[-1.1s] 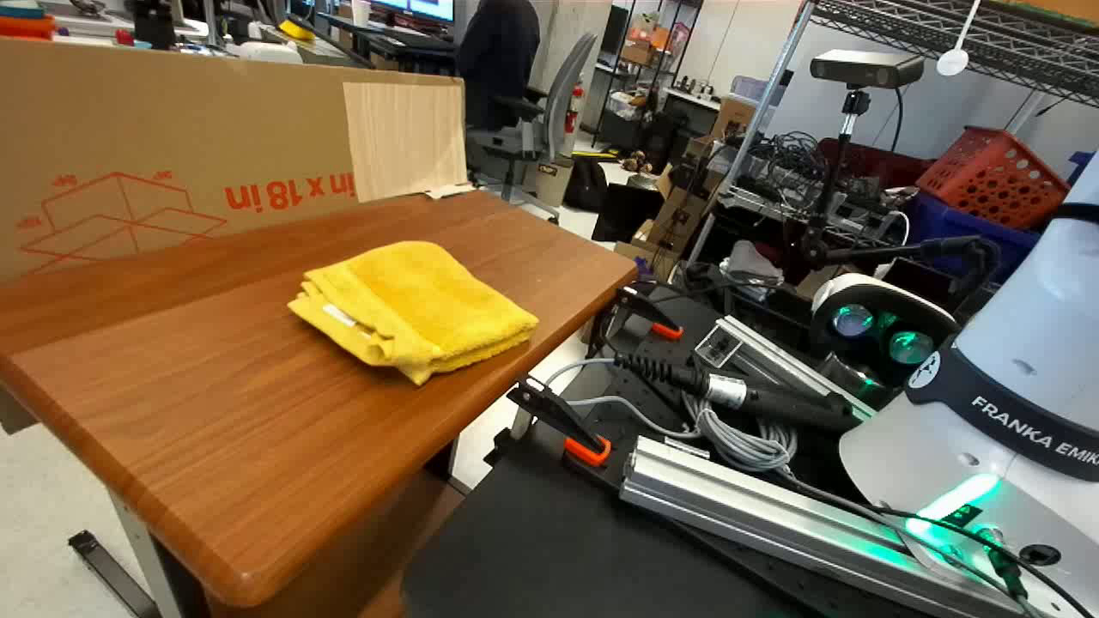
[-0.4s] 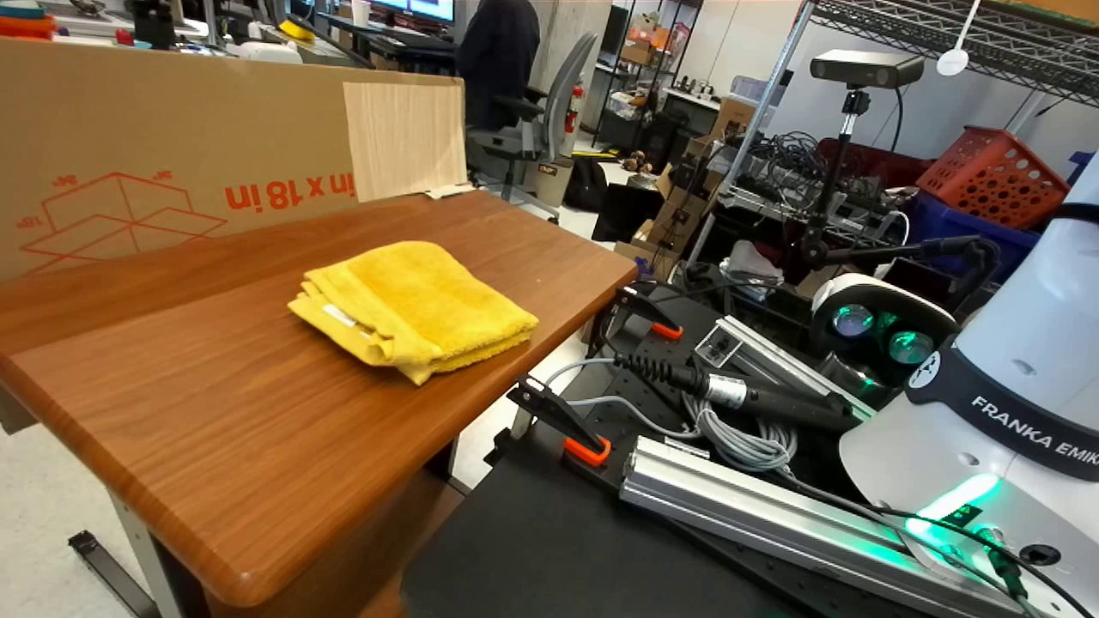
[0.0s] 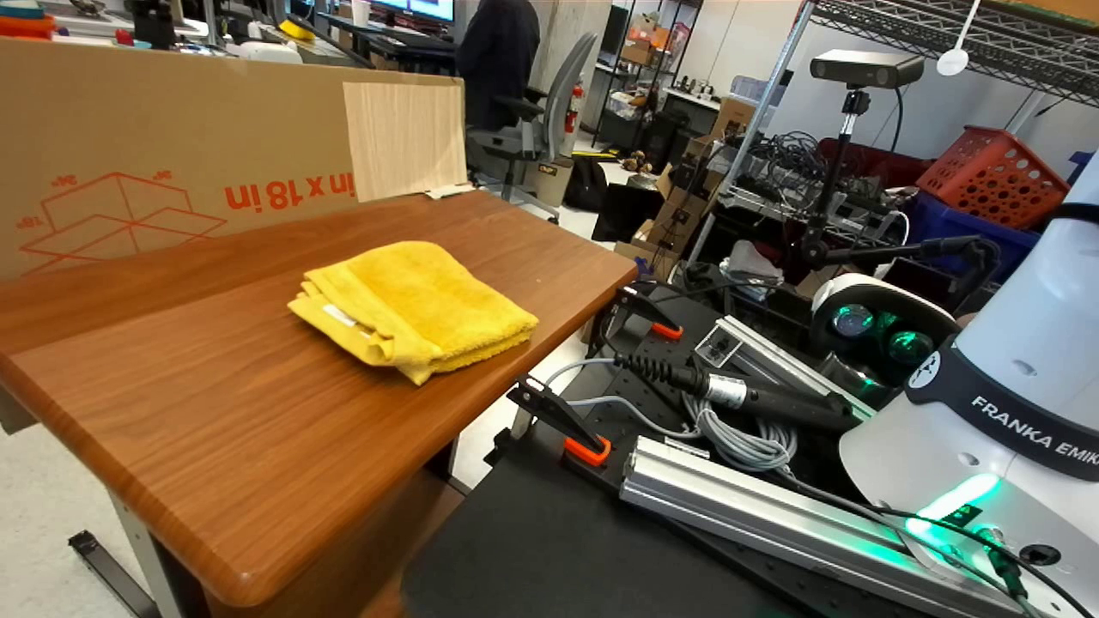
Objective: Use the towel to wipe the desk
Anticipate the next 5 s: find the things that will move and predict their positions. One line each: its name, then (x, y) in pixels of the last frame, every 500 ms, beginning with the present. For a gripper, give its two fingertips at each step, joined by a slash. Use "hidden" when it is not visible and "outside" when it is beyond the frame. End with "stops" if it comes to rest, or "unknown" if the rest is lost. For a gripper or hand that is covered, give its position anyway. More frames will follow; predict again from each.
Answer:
folded yellow towel: (414, 309) (414, 309) (414, 309) (414, 309) (414, 309) (414, 309) (414, 309) (412, 313) (418, 315) (468, 266) (528, 246)
gripper: outside (584, 59)/(511, 81) (543, 172)/(470, 216) (573, 165)/(505, 210) (580, 180)/(511, 219) (510, 203)/(425, 217) (472, 219)/(382, 219) (433, 252)/(345, 245) (411, 321)/(320, 322) (473, 267)/(406, 254) (536, 248)/(483, 232)

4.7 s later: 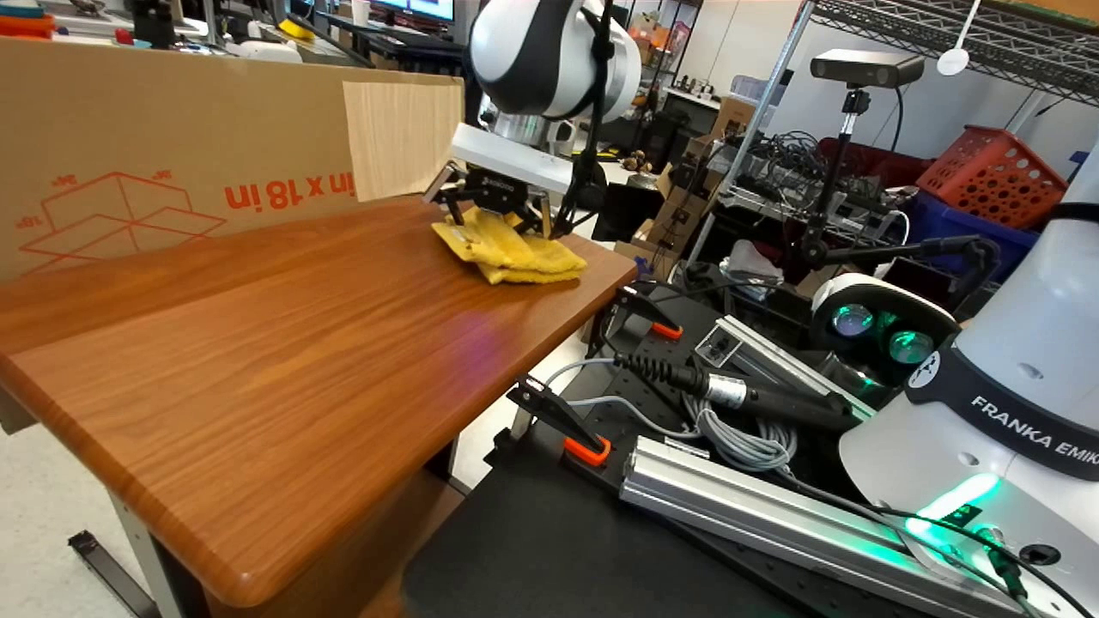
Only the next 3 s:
folded yellow towel: (505, 245) (548, 249) (579, 276) (487, 307) (372, 339) (237, 349) (258, 261)
gripper: (510, 253)/(453, 237) (553, 256)/(499, 244) (577, 279)/(518, 276) (508, 299)/(439, 307) (382, 327)/(287, 351) (228, 325)/(89, 346) (308, 238)/(214, 234)

